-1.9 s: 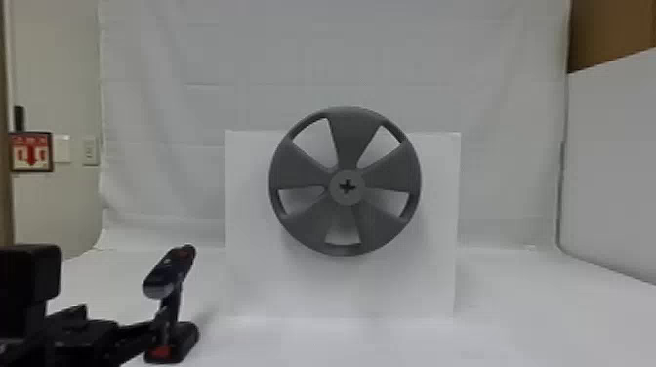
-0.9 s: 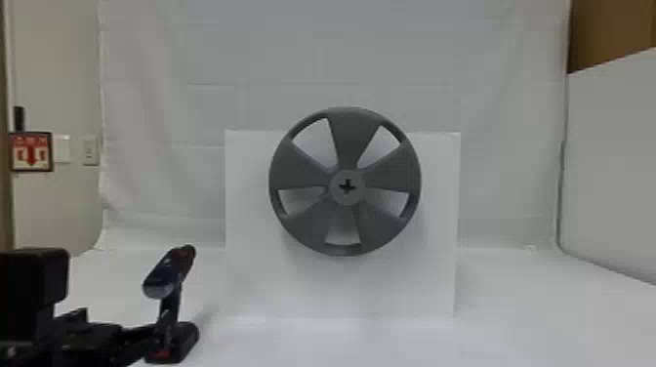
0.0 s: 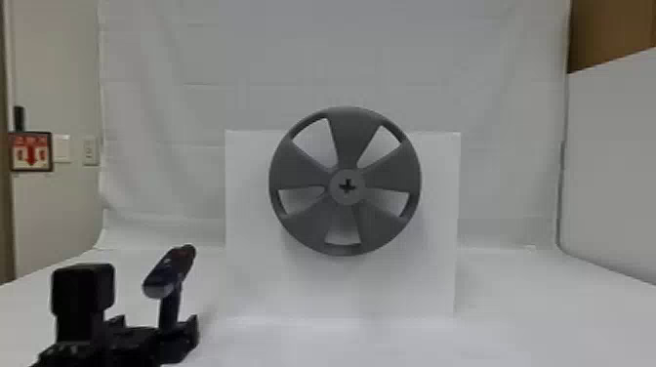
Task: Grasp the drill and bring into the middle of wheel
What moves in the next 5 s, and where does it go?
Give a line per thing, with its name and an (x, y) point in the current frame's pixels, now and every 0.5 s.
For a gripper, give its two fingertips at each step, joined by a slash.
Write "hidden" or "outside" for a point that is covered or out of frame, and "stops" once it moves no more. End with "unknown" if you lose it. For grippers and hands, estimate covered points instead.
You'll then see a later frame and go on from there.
dark blue cordless drill: (171, 303) (171, 303) (171, 303) (171, 303) (171, 303) (171, 303) (171, 303) (172, 303) (174, 303) (168, 295) (159, 281)
robot's left gripper: (131, 317)/(197, 317) (141, 306)/(203, 306) (147, 309)/(206, 308) (152, 311)/(206, 310) (149, 311)/(203, 310) (152, 308)/(205, 307) (155, 305)/(202, 304) (172, 303)/(186, 303) (172, 304)/(186, 304) (168, 296)/(182, 296) (161, 279)/(176, 280)

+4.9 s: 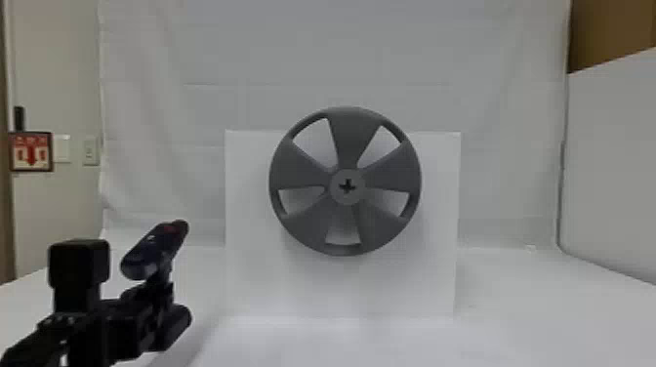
dark blue cordless drill: (157, 284) (169, 268) (218, 265) (266, 263) (308, 262) (315, 256) (323, 250) (322, 247) stops
robot's left gripper: (158, 284)/(174, 284) (172, 265)/(188, 268) (215, 267)/(231, 271) (268, 261)/(284, 266) (309, 258)/(326, 265) (322, 254)/(339, 260) (323, 245)/(339, 250) (319, 243)/(334, 248) (315, 247)/(330, 251) stops

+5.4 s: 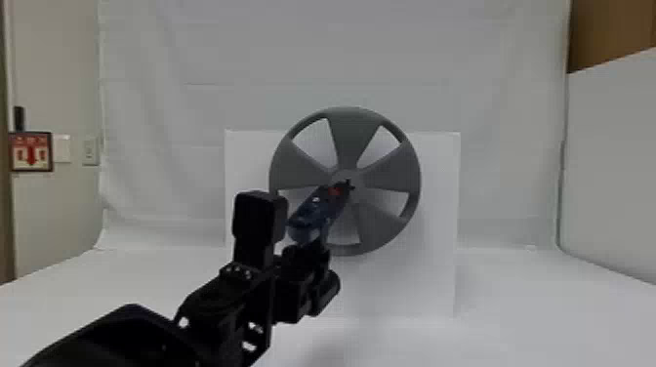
dark blue cordless drill: (318, 248) (318, 249) (305, 250) (287, 263) (265, 284) (248, 303) (247, 307) (246, 310) stops
robot's left gripper: (314, 247)/(329, 251) (315, 247)/(329, 251) (309, 249)/(324, 253) (271, 261)/(286, 263) (247, 292)/(262, 294) (243, 305)/(258, 306) (243, 308)/(257, 308) (243, 312)/(258, 312) (233, 312)/(263, 312) (216, 317)/(276, 318) (216, 313)/(269, 321)

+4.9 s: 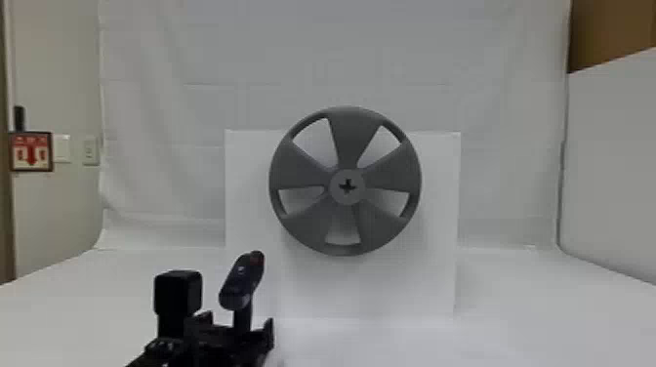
robot's left gripper: (219, 313)/(274, 320) (191, 310)/(237, 322) (131, 306)/(178, 317) (67, 293)/(129, 297) (55, 293)/(122, 296) (61, 301)/(127, 303) (70, 301)/(135, 302) (66, 290)/(133, 293) (66, 283)/(134, 286) stops

